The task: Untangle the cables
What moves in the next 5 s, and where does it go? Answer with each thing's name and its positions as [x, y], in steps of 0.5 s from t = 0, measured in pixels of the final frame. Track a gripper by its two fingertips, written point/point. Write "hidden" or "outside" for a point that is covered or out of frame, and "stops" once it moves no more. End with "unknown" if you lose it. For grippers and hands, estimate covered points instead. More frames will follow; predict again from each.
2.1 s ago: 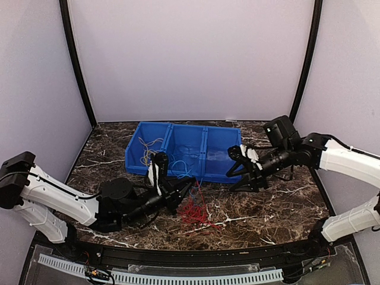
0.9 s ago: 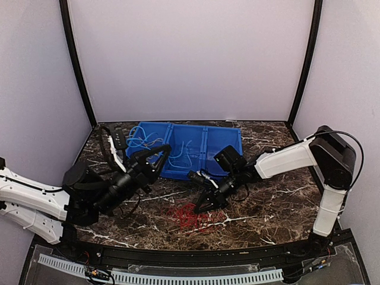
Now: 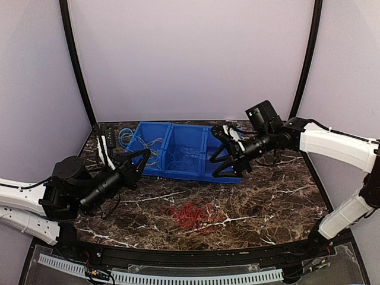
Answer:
blue cable: [135, 144] [181, 165] [184, 161] [179, 157] [179, 146] [181, 147] [184, 158] stops
robot's left gripper: [150, 152]/[150, 152] [186, 170]/[186, 170] [193, 175]/[194, 175] [135, 154]/[135, 154] [138, 158]/[139, 158] [169, 116]/[169, 116] [183, 134]/[183, 134] [193, 136]/[194, 136] [190, 130]/[190, 130] [189, 137]/[195, 136] [176, 136]/[184, 136]
robot's right gripper: [213, 175]/[211, 161] [190, 160]/[185, 143] [189, 162]/[189, 162] [217, 149]/[217, 149] [208, 143]/[208, 143] [190, 135]/[191, 131] [210, 150]/[212, 143] [238, 178]/[239, 163] [241, 177]/[243, 163] [243, 176]/[246, 160] [244, 176]/[247, 159]

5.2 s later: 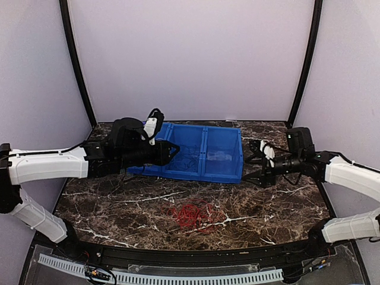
red cable: [197, 216] [197, 216] [197, 216] [197, 216] [198, 214] [209, 191] [228, 150] [242, 119] [236, 161] [231, 193] [231, 198]
robot's left gripper: [171, 148]/[178, 149] [159, 188]/[167, 190] [162, 199]/[169, 200] [167, 199]/[174, 201] [175, 199]/[184, 209] [207, 194]/[216, 208] [217, 203]/[220, 208] [209, 211]/[211, 214] [201, 203]/[203, 207] [191, 194]/[195, 198] [180, 192]/[190, 198]
robot's right gripper: [243, 178]/[246, 161] [241, 186]/[243, 170] [229, 217]/[224, 201] [223, 221]/[217, 206] [213, 208]/[212, 208] [210, 190]/[210, 190] [238, 103]/[238, 103] [274, 46]/[274, 46] [268, 123]/[268, 123] [256, 179]/[257, 165] [226, 206]/[224, 190]

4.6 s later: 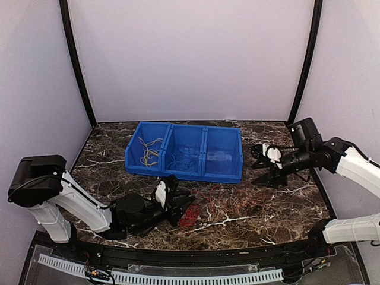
red cable: [230, 198] [231, 198] [232, 198] [232, 184] [233, 142] [234, 104] [237, 85] [242, 75] [260, 76] [263, 75] [216, 77]
red cable: [189, 216] [189, 216] [190, 216] [192, 214] [196, 211] stops
robot's left gripper: [190, 193]/[194, 198] [179, 193]/[189, 198] [178, 196]/[189, 202] [185, 200]/[196, 204] [187, 202]/[196, 205] [188, 203]/[196, 206] [188, 199]/[196, 202] [185, 196]/[194, 200] [181, 193]/[190, 196] [170, 197]/[179, 201] [168, 199]/[177, 202]
robot's right gripper: [252, 183]/[252, 168] [223, 205]/[221, 190] [209, 207]/[209, 199] [211, 192]/[211, 192] [232, 88]/[232, 88] [246, 35]/[246, 35] [243, 10]/[243, 10] [254, 5]/[254, 5] outside outside outside

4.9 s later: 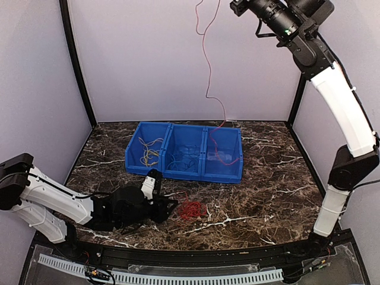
red cable: [213, 72] [229, 99] [220, 149] [223, 160] [221, 160] [221, 160] [221, 160] [221, 160] [224, 160] [223, 156] [221, 160]
robot's left gripper: [168, 199]/[177, 202] [168, 199]/[177, 202] [165, 200]/[174, 203] [165, 198]/[174, 201] [173, 188]/[184, 191] [180, 178]/[191, 182] [180, 178]/[191, 182] [179, 178]/[190, 182] [179, 179]/[190, 182] [178, 181]/[188, 184] [164, 184]/[174, 187]
robot's right gripper: outside [223, 12]/[223, 12] [216, 111]/[216, 111] [224, 145]/[225, 141] [244, 142]/[247, 132] [251, 161]/[253, 154] [245, 167]/[248, 162] [243, 167]/[243, 167] [248, 162]/[248, 162] [240, 146]/[240, 146] [232, 139]/[235, 135]

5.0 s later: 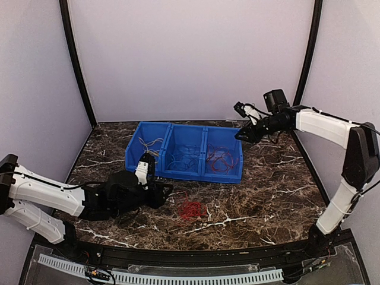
red cable: [192, 208] [192, 208] [192, 208] [192, 208] [192, 207] [190, 203] [181, 197] [168, 191] [160, 181] [132, 136] [129, 127]
red cable: [193, 210] [193, 210] [193, 210] [193, 210] [193, 210] [192, 209] [182, 207] [170, 206] [169, 224] [167, 214] [178, 209]
robot's left gripper: [162, 184]/[172, 187] [157, 192]/[168, 195] [166, 199]/[175, 200] [179, 197]/[186, 197] [182, 192]/[185, 193] [182, 183]/[182, 183] [164, 155]/[164, 155] [159, 153]/[159, 153] [144, 106]/[144, 106] [67, 8]/[67, 8] outside
robot's right gripper: [235, 137]/[239, 133] [229, 167]/[231, 158] [227, 197]/[227, 188] [226, 195]/[226, 186] [226, 195]/[226, 187] [224, 192]/[224, 184] [204, 162]/[204, 149] [173, 185]/[173, 174] [160, 205]/[160, 204] [167, 213]/[167, 211] [178, 218]/[178, 214]

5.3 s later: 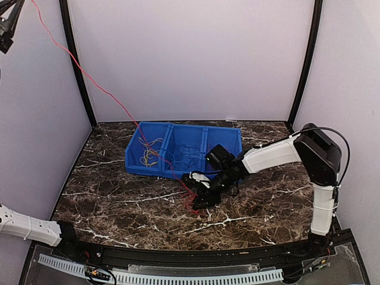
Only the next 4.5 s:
red cable: [127, 115] [162, 177] [166, 200] [168, 209] [167, 208] [160, 182] [165, 172] [166, 176] [160, 188] [191, 156]
red cable: [194, 203] [219, 209] [220, 211] [219, 212] [219, 211] [181, 193] [200, 199] [210, 211] [208, 217] [210, 215]
robot's left gripper: outside [107, 117]/[107, 117] [114, 177]/[114, 177] [113, 183]/[114, 183] [113, 184]/[113, 184] [110, 180]/[110, 180] [105, 171]/[105, 171] [101, 162]/[101, 162] [123, 159]/[123, 159] [172, 136]/[172, 136]
robot's right gripper: [194, 209]/[194, 204] [217, 207]/[217, 197] [208, 204]/[207, 191] [195, 208]/[195, 196] [186, 197]/[186, 196] [182, 127]/[182, 127] [184, 133]/[184, 133] [186, 141]/[186, 141] [174, 166]/[174, 166] [207, 137]/[207, 137]

